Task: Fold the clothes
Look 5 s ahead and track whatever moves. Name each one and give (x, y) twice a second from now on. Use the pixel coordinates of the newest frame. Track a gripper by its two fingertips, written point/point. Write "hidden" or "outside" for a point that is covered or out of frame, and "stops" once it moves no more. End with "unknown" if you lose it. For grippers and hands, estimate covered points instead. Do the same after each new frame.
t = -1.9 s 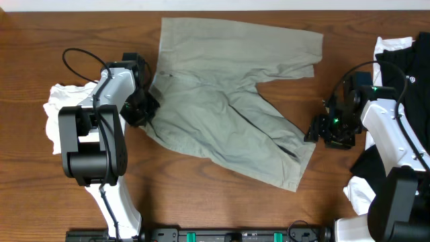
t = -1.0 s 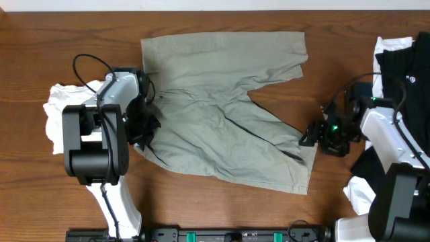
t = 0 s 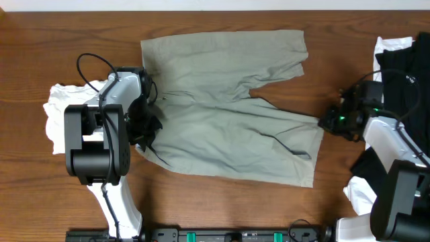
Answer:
grey-green shorts: (222, 108) (225, 106) (225, 108) (224, 110) (225, 110) (226, 110) (226, 110) (235, 112) (254, 122) stops
robot's left gripper: (146, 150)/(147, 150) (148, 159)/(149, 159) (148, 159)/(151, 158) (146, 158)/(154, 156) (147, 150)/(155, 147) (142, 135)/(157, 129) (154, 144)/(169, 139) (154, 163)/(171, 157) (158, 165)/(175, 159) (162, 98)/(179, 94) (180, 48)/(192, 48)
robot's right gripper: (323, 122)/(323, 122) (341, 116)/(344, 119) (326, 143)/(332, 147) (320, 159)/(328, 165) (319, 140)/(324, 143) (297, 136)/(304, 137) (295, 153)/(303, 154) (316, 156)/(325, 160) (337, 165)/(346, 170) (352, 89)/(365, 95) (329, 63)/(337, 64)

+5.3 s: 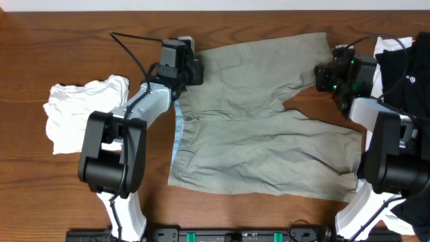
grey-green shorts: (254, 122) (254, 122) (254, 122) (255, 121) (259, 118) (262, 119) stops
robot's left gripper: (193, 66)/(204, 66) (193, 69)/(205, 69) (193, 69)/(205, 69) (193, 69)/(205, 69) (193, 71)/(205, 71) (193, 74)/(204, 75) (178, 71)/(190, 71) (167, 129)/(180, 128) (172, 167)/(184, 164) (173, 180)/(185, 176) (172, 178)/(186, 172)
robot's right gripper: (317, 68)/(327, 68) (328, 77)/(342, 79) (323, 74)/(341, 75) (325, 73)/(326, 73) (341, 86)/(341, 86) (345, 95)/(354, 97) (363, 79)/(388, 88) (335, 138)/(367, 153) (318, 157)/(347, 174) (309, 163)/(336, 181) (309, 162)/(336, 179)

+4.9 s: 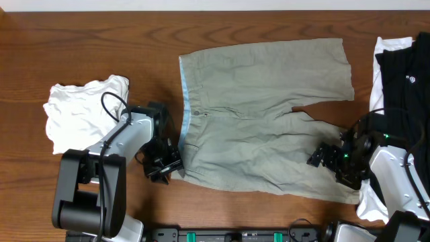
grey-green shorts: (263, 119) (263, 119) (263, 119) (263, 119) (261, 121) (257, 124) (253, 127) (254, 118) (255, 106) stops
robot's left gripper: (170, 183)/(184, 176) (180, 180)/(192, 170) (178, 196)/(192, 186) (186, 185)/(197, 176) (189, 175)/(190, 175) (159, 162)/(160, 162) (158, 161)/(159, 160) (162, 149)/(163, 148) (171, 138)/(173, 137) (170, 139)/(174, 137) (169, 142)/(174, 140)
robot's right gripper: (309, 162)/(336, 179) (309, 162)/(336, 179) (309, 162)/(336, 178) (309, 162)/(336, 178) (309, 162)/(336, 178) (309, 164)/(336, 180) (316, 153)/(342, 170) (327, 143)/(333, 147) (323, 126)/(341, 137) (325, 148)/(348, 163) (314, 176)/(335, 197)

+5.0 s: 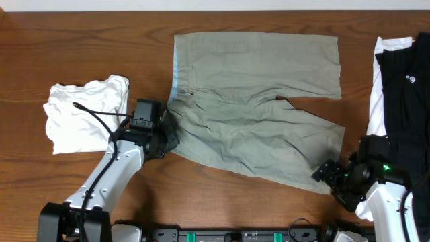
grey-green shorts: (255, 106) (255, 106) (255, 106) (255, 106) (255, 107) (250, 109) (241, 113) (239, 114) (239, 116) (236, 108) (230, 96)
robot's left gripper: (169, 142)/(174, 140) (169, 143)/(174, 140) (169, 143)/(174, 140) (168, 143)/(174, 140) (168, 147)/(174, 144) (168, 154)/(169, 154) (161, 155)/(162, 155) (152, 174)/(153, 174) (152, 129)/(153, 129) (151, 96)/(152, 96) (144, 74)/(144, 74)
robot's right gripper: (314, 176)/(335, 197) (314, 175)/(335, 198) (313, 171)/(333, 193) (309, 174)/(328, 194) (316, 184)/(320, 188) (319, 184)/(319, 184) (332, 171)/(332, 171) (347, 170)/(347, 170) (351, 127)/(351, 127) (329, 77)/(329, 77) (310, 60)/(310, 60)

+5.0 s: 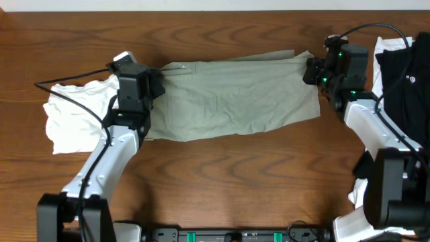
grey-green shorts: (230, 96) (227, 87) (223, 79) (220, 79) (217, 82) (216, 83) (216, 83) (217, 88) (230, 103) (242, 115) (242, 116)
robot's left gripper: (144, 74)/(144, 74) (139, 66)/(140, 65) (131, 60)/(132, 59) (134, 56)/(135, 56) (131, 64)/(144, 57) (130, 77)/(151, 67) (136, 93)/(156, 84) (142, 115)/(162, 107) (156, 134)/(176, 126) (163, 144)/(183, 137) (162, 144)/(181, 138)
robot's right gripper: (310, 60)/(310, 60) (312, 48)/(312, 48) (317, 34)/(317, 34) (315, 39)/(315, 39) (296, 46)/(308, 48) (290, 57)/(316, 63) (294, 76)/(319, 84) (292, 96)/(294, 96) (316, 115)/(316, 115) (331, 123)/(337, 132) (342, 105)/(358, 123)

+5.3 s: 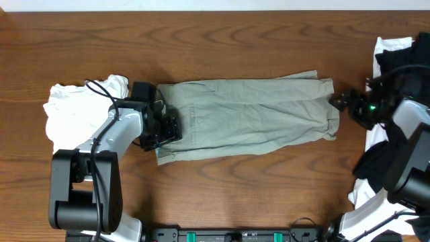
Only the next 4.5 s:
grey-green shorts: (242, 116) (240, 118) (239, 119) (257, 118) (275, 118) (260, 117) (223, 120) (236, 109) (243, 103) (240, 104)
robot's left gripper: (162, 144)/(181, 138) (161, 144)/(181, 138) (160, 144)/(180, 138) (153, 152)/(177, 145) (143, 130)/(174, 123) stops
robot's right gripper: (330, 101)/(349, 116) (314, 98)/(326, 105) (305, 105)/(316, 114) (308, 113)/(308, 113) (355, 109)/(355, 109) (290, 96)/(290, 96) (229, 108)/(229, 108) (244, 98)/(244, 98) (321, 71)/(321, 71) (275, 61)/(275, 61)

